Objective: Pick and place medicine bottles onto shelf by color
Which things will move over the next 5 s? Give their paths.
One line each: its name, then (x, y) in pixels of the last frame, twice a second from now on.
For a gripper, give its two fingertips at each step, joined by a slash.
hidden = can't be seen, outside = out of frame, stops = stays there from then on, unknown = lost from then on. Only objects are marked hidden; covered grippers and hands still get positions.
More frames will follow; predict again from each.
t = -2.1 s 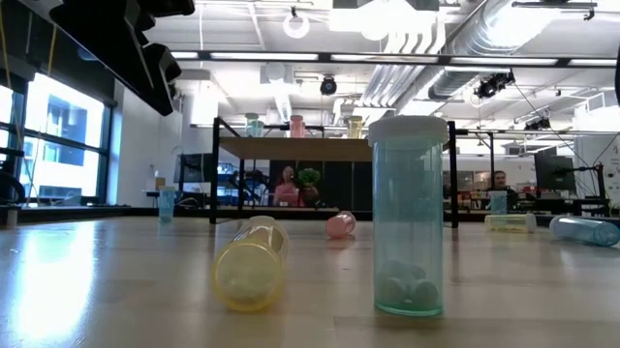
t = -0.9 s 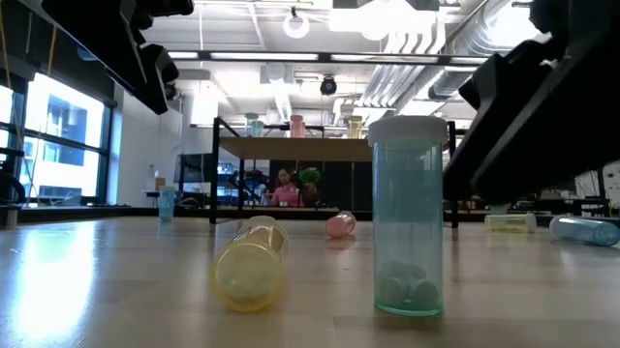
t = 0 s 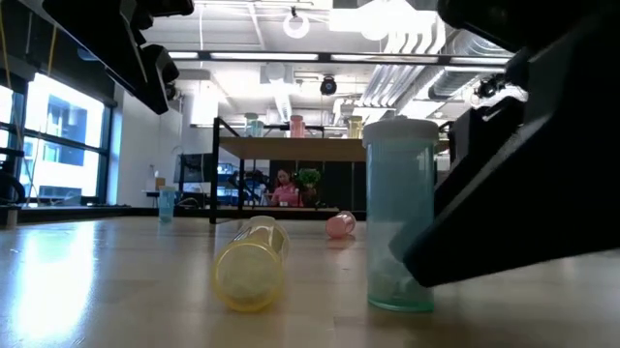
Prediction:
teal medicine bottle with white cap: (400, 215) (388, 214) (346, 184) (279, 133) (248, 116) (243, 109) (241, 103) (241, 103) (241, 103) (238, 105) (237, 111)
robot's left gripper: (162, 111)/(141, 88) (162, 111)/(141, 88) (167, 106)/(146, 82) (191, 94)/(166, 70) (212, 109)/(197, 92) (231, 84)/(219, 63) (242, 92)/(232, 73) (248, 96)/(239, 78) (246, 93)/(240, 83) (245, 94)/(240, 83) (242, 102)/(237, 94)
robot's right gripper: (404, 266)/(391, 254) (375, 288)/(368, 276) (358, 226)/(355, 227) (252, 127)/(258, 140) (241, 144)/(245, 153) (235, 120)/(237, 126) (236, 122)/(239, 127) (236, 122)/(239, 128) (236, 122)/(239, 128) (236, 122)/(239, 128) (245, 107)/(250, 120)

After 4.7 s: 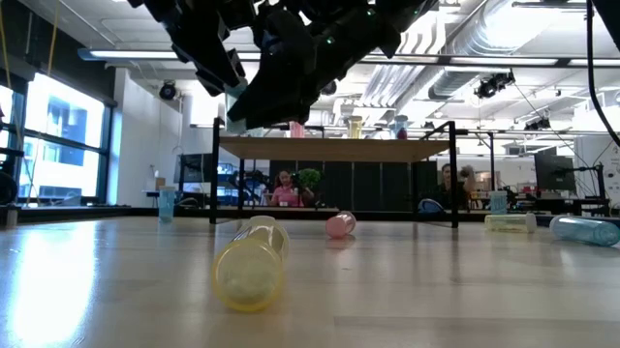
teal medicine bottle with white cap: (236, 106) (237, 114) (248, 112) (251, 93) (248, 112) (246, 123) stops
robot's left gripper: (242, 96)/(236, 86) (243, 103)/(238, 95) (252, 102)/(250, 95) (251, 82)/(252, 79) (244, 101)/(246, 97) (247, 114)/(249, 112) stops
robot's right gripper: (233, 118)/(238, 128) (262, 96)/(267, 109) (297, 53)/(299, 64) (326, 27)/(327, 39) (329, 32)/(330, 43) stops

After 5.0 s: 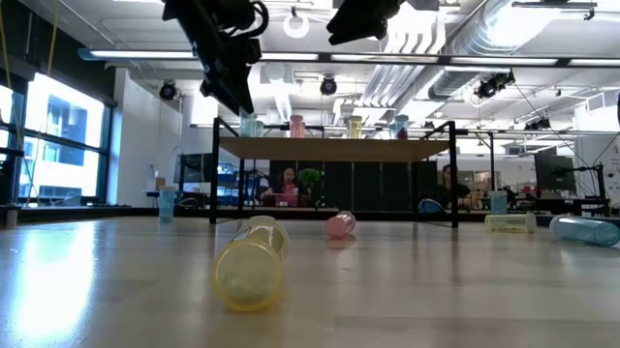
robot's left gripper: (244, 117)/(251, 113) (243, 116)/(248, 112) (240, 100)/(246, 95) (231, 71)/(234, 63) (237, 71)/(237, 59) (244, 63)/(241, 46) (248, 51)/(246, 32) stops
robot's right gripper: (329, 32)/(330, 43) (329, 31)/(330, 43) (329, 31)/(330, 43) (356, 30)/(357, 44) (416, 82)/(415, 94) (520, 102)/(514, 118) outside outside outside outside outside

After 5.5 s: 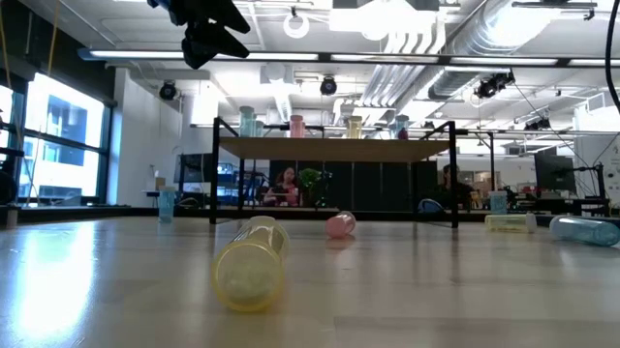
pink medicine bottle with white cap: hidden hidden hidden hidden (356, 51) (336, 74) (317, 98) (297, 121) stops
robot's left gripper: (248, 54)/(248, 33) (247, 54)/(248, 32) (248, 60)/(252, 42) (248, 65)/(254, 50) (247, 66)/(252, 52) (243, 71)/(248, 56) (233, 79)/(237, 66) (230, 82)/(232, 70) stops
robot's right gripper: outside outside outside (454, 39)/(449, 52) (359, 38)/(361, 45) (335, 50)/(338, 54) (308, 88)/(311, 91) (296, 113)/(299, 115) stops

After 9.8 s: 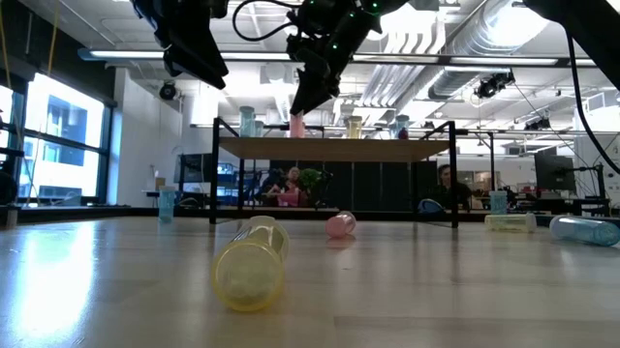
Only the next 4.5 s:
robot's right gripper: (292, 113)/(297, 116) (294, 103)/(298, 106) (325, 89)/(327, 94) (362, 117)/(362, 124) (411, 126)/(413, 133) (468, 153)/(475, 158) (491, 166)/(499, 172) (506, 160)/(521, 170) (551, 164)/(569, 173) (561, 171)/(591, 181)

